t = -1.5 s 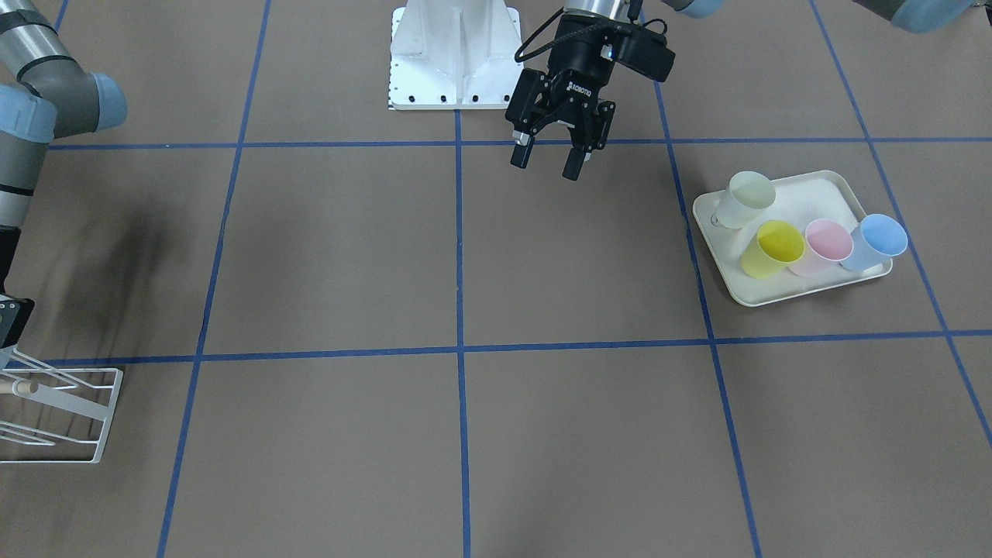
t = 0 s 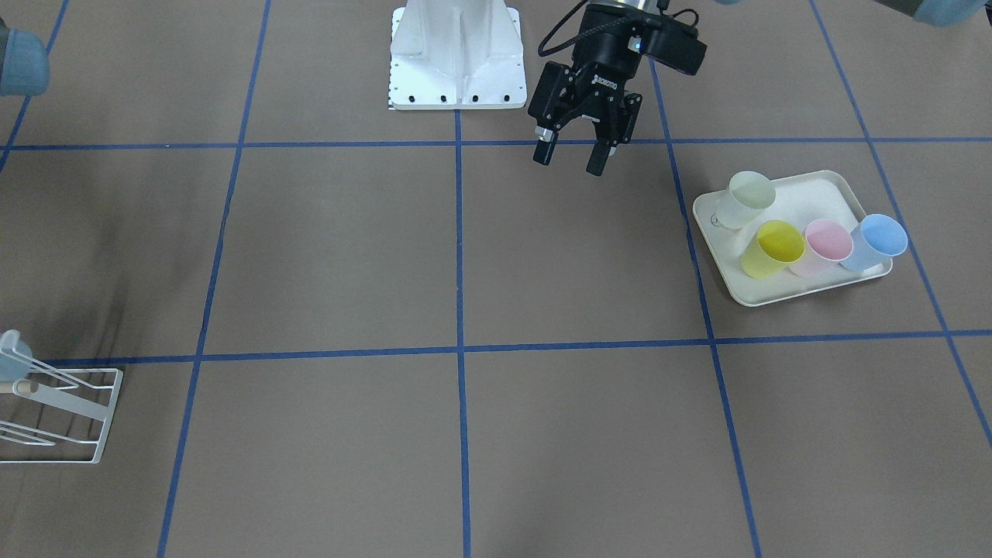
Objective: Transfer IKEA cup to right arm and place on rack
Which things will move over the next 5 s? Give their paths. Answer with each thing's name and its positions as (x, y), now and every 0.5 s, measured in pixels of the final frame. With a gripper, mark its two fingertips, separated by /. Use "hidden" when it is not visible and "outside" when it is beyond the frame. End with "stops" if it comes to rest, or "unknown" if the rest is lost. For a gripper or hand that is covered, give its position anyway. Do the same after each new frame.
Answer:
white cup: (742, 201) (742, 201) (742, 201) (742, 201) (742, 201) (742, 201) (751, 184) (763, 161) (746, 164) (715, 179) (644, 177)
robot's left gripper: (590, 175)/(541, 164) (728, 192)/(672, 197) (812, 171)/(757, 180) (804, 180)/(756, 191) (788, 179)/(742, 189) (780, 181)/(747, 189) (764, 187)/(754, 189) (780, 152)/(778, 152) (799, 143)/(798, 144) (740, 166)/(740, 166) (610, 159)/(610, 159)
robot's right gripper: outside (35, 279)/outside (183, 246)/(144, 267) (229, 237)/(190, 259) (235, 237)/(196, 258) (237, 237)/(197, 258) (236, 238)/(195, 260) (238, 236)/(198, 258) (244, 233)/(205, 255) (284, 210)/(253, 234) (327, 182)/(307, 214)

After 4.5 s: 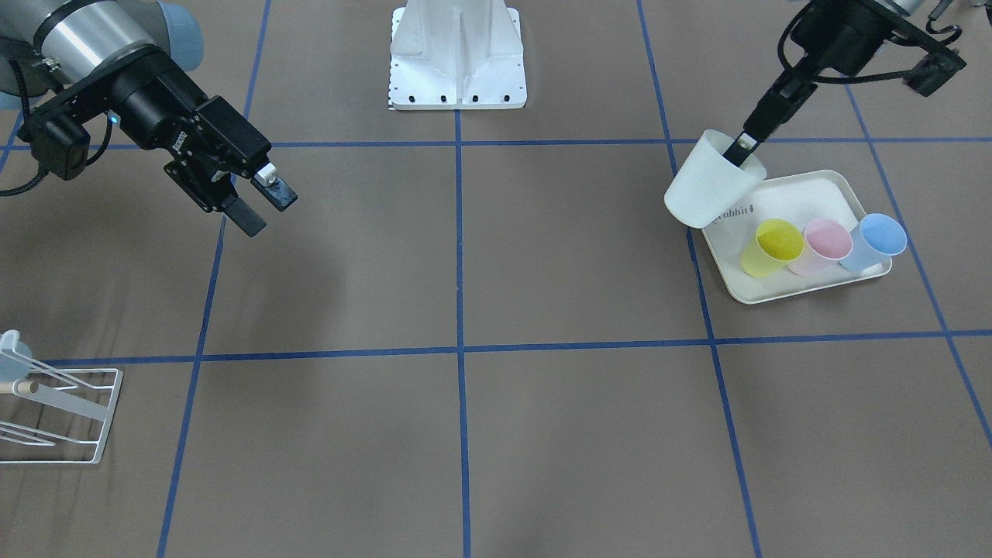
white cup: (713, 180) (638, 177) (564, 174) (493, 172) (468, 166) (444, 161) (437, 157) (436, 154) (434, 154) (431, 161) (283, 244)
robot's left gripper: (733, 166)/(733, 166) (601, 159)/(601, 159) (557, 175)/(557, 175) (494, 167)/(495, 167) (460, 154)/(461, 153) (445, 155)/(445, 154) (442, 153)/(443, 152) (443, 150)/(443, 149) (440, 146)/(441, 145) (442, 128)/(455, 113) (465, 136)/(473, 110)
robot's right gripper: (288, 207)/(258, 233) (332, 179)/(312, 212) (366, 156)/(359, 193) (400, 152)/(393, 186) (426, 159)/(415, 191) (443, 155)/(431, 186) (446, 156)/(434, 187) (441, 160)/(430, 190) (443, 171)/(434, 195) (409, 201)/(403, 223) (274, 276)/(269, 299)

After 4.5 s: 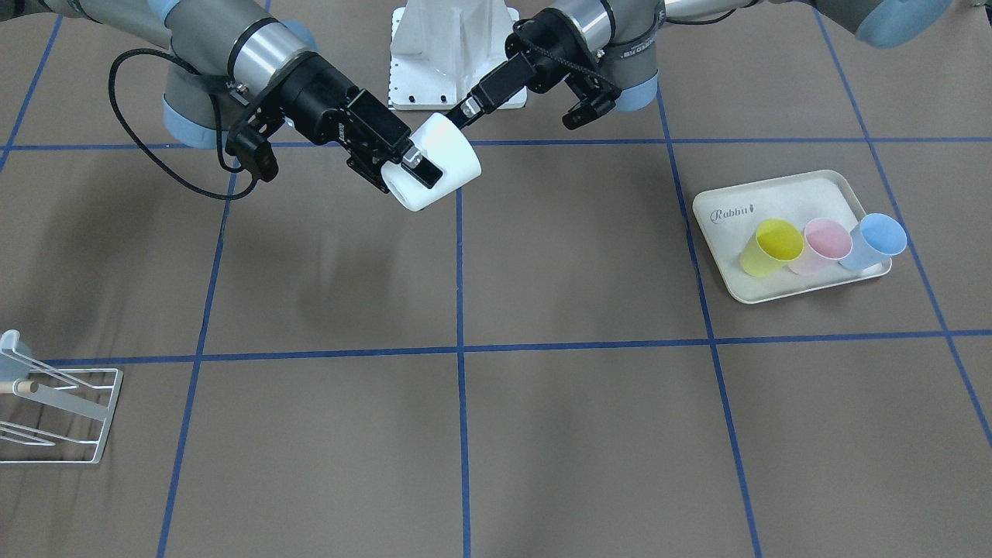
white cup: (431, 161) (271, 251) (110, 341) (71, 345) (38, 343) (14, 342) (10, 340) (8, 338) (13, 337) (18, 337) (22, 337)
robot's left gripper: (444, 127)/(457, 111) (467, 137)/(473, 110) (503, 154)/(483, 126) (568, 151)/(524, 133) (598, 158)/(549, 146) stops
robot's right gripper: (401, 205)/(396, 227) (261, 284)/(255, 307) (99, 372)/(67, 380) outside (8, 381)/outside outside outside outside (13, 365)/outside (19, 363)/outside (21, 364)/outside

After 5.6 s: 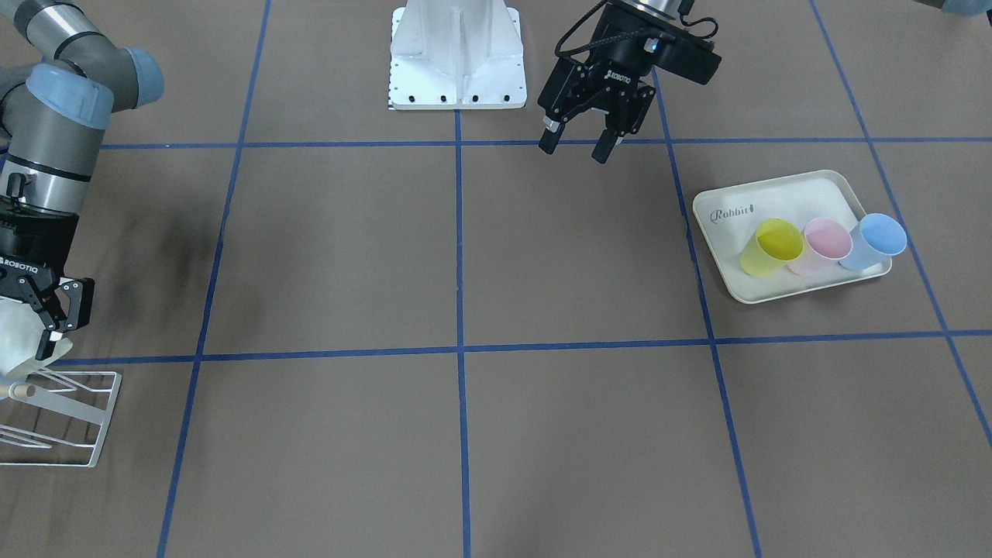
robot's left gripper: (596, 161)/(548, 152) (596, 161)/(547, 152) (600, 158)/(551, 147) (684, 177)/(628, 171) (856, 190)/(792, 189) (949, 193)/(888, 188) (959, 204)/(903, 199) (957, 218)/(902, 216) (941, 235)/(889, 233) (921, 238)/(872, 236) (888, 239)/(881, 238)
robot's right gripper: (32, 360)/outside (33, 358)/outside outside outside outside outside outside outside stops

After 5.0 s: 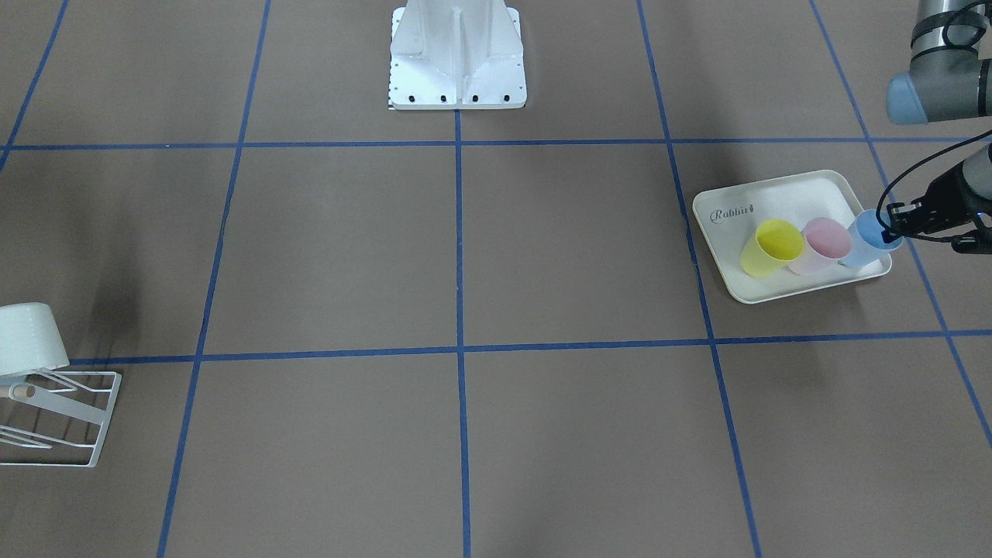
light blue cup: (871, 237) hidden hidden hidden (772, 286) (601, 254) (543, 243) (525, 236) (498, 213) (480, 199) (470, 195)
robot's left gripper: (889, 239)/(882, 239) (942, 235)/(940, 235) outside (983, 286)/(982, 287) (753, 284)/(752, 285) (584, 241)/(584, 242) (534, 238)/(535, 238) (512, 224)/(513, 224) (483, 201)/(484, 201) (459, 184)/(460, 184) (458, 185)/(458, 185)
robot's right gripper: outside outside (3, 272)/outside (40, 257)/outside (144, 248)/(99, 262) (274, 218)/(246, 241) (408, 174)/(386, 203) (463, 176)/(442, 201) (465, 190)/(443, 212) (460, 206)/(441, 227) (458, 208)/(441, 229)

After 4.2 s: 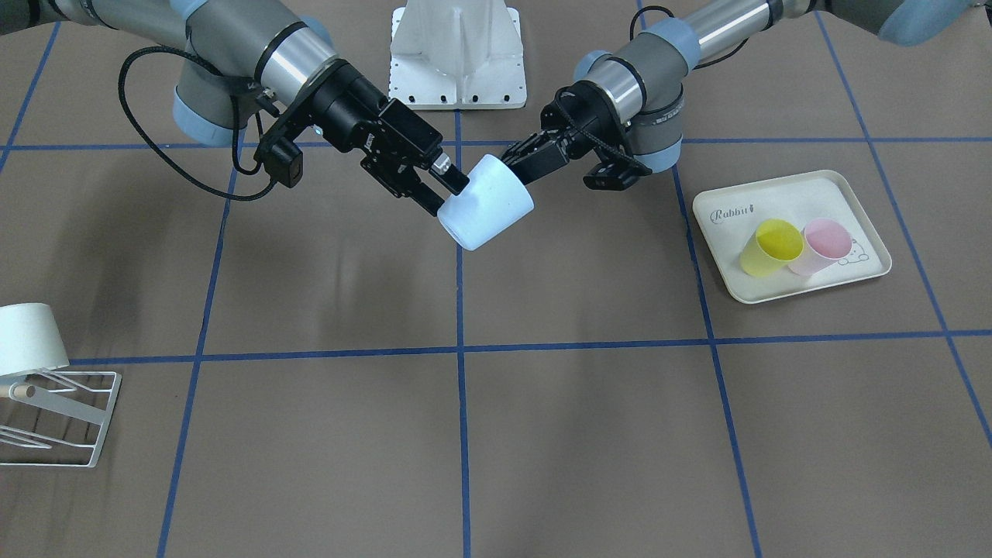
light blue cup: (485, 201) (475, 197) (465, 192) (461, 189) (461, 187) (445, 195) (398, 225) hidden hidden hidden hidden
robot's left gripper: (466, 189)/(467, 189) (458, 184)/(459, 184) (456, 186)/(457, 186) (453, 184)/(454, 184) (446, 180)/(447, 181) (441, 176)/(455, 177) (448, 173)/(474, 174) (453, 183)/(471, 174) (474, 203)/(472, 185) (507, 197)/(483, 178) (525, 198)/(496, 183)
robot's right gripper: (464, 195)/(442, 217) (458, 211)/(440, 232) (459, 205)/(442, 227) (459, 205)/(442, 227) (459, 204)/(442, 227) (457, 216)/(445, 232) (403, 248)/(394, 264) (146, 364)/(144, 378) outside outside outside

